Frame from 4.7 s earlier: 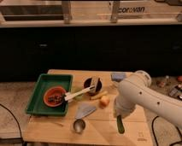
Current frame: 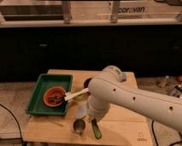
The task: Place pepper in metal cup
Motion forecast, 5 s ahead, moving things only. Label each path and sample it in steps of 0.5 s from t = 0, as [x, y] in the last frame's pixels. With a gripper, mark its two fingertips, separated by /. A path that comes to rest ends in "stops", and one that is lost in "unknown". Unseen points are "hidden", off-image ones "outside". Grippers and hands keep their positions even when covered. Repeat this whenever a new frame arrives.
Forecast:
green pepper: [96, 129] [89, 130] [83, 129] [80, 130] [79, 130] [77, 131] [76, 132] [76, 131] [78, 130] [80, 129] [80, 128]
robot's right gripper: [95, 120]/[91, 121] [86, 123]/[81, 124] [82, 124]/[78, 124] [81, 126]/[76, 127] [79, 127]/[75, 127] [77, 129]/[73, 129] [76, 131]/[71, 131] [76, 130]/[72, 130] [79, 131]/[74, 131] [80, 129]/[76, 129] [82, 127]/[76, 127]

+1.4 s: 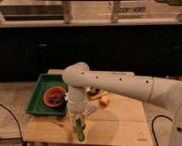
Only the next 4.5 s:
green pepper: [80, 130] [80, 130] [78, 131] [76, 132] [76, 131] [78, 130] [79, 129] stops
robot's right gripper: [81, 126]/[76, 126] [80, 127]/[75, 127] [78, 128]/[73, 129] [76, 131]/[72, 131] [76, 130]/[72, 130] [78, 130]/[74, 130] [80, 130]/[75, 130] [81, 127]/[76, 127] [87, 126]/[70, 126] [90, 126]/[66, 125]

